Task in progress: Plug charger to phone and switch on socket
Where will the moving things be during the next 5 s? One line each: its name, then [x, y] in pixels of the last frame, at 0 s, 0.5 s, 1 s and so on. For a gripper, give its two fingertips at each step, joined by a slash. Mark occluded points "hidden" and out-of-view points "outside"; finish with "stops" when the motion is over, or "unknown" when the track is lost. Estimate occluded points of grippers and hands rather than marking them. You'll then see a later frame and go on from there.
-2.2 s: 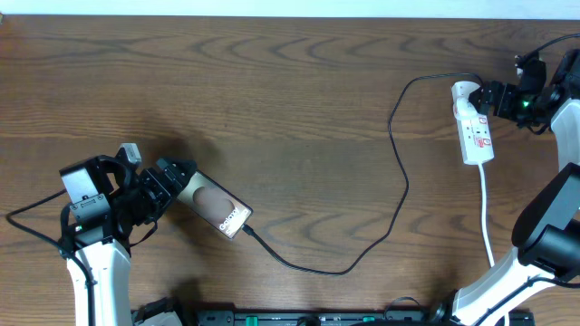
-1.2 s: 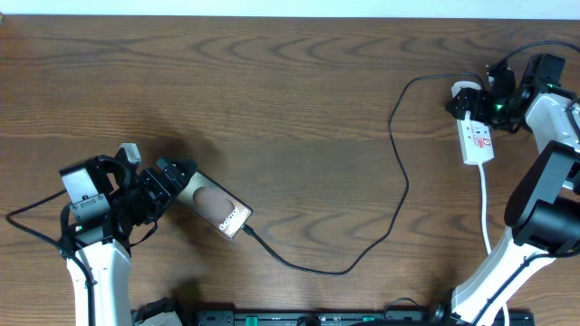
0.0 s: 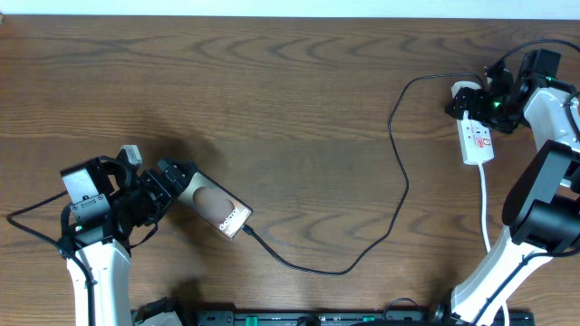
robot's right gripper: [447, 109]/[481, 119] [447, 109]/[480, 119] [446, 110]/[478, 119] [446, 109]/[478, 119] [454, 99]/[486, 111] [455, 100]/[487, 112] [450, 108]/[482, 119] stops

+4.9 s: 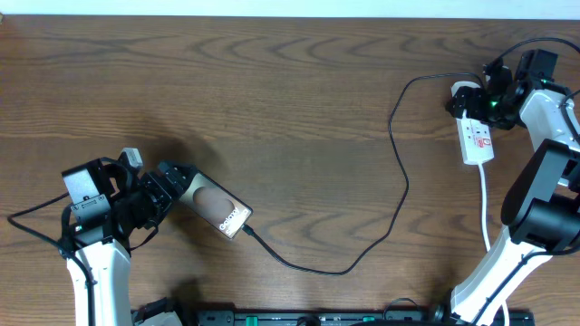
robot's right gripper: [447, 107]/[480, 116] [447, 108]/[480, 116] [447, 108]/[480, 116] [446, 111]/[480, 120] [448, 109]/[482, 119] [447, 108]/[481, 117] [447, 108]/[480, 117] [447, 107]/[479, 117] [448, 109]/[479, 119] [437, 111]/[465, 122] [466, 114]/[503, 137]

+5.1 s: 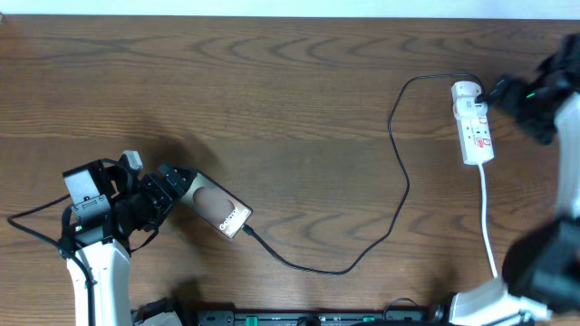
robot's left gripper: [175, 195]/[195, 170] [175, 195]/[195, 170] [159, 201]/[184, 175] [160, 185]/[201, 172] [137, 170]/[177, 162] [142, 191]/[180, 181] stops
robot's right gripper: [490, 96]/[529, 123] [549, 67]/outside [552, 67]/outside [552, 67]/outside [552, 68]/outside [551, 68]/outside [551, 68]/outside [551, 69]/outside [487, 63]/[539, 84] [439, 156]/[483, 164] [434, 180]/[479, 189]

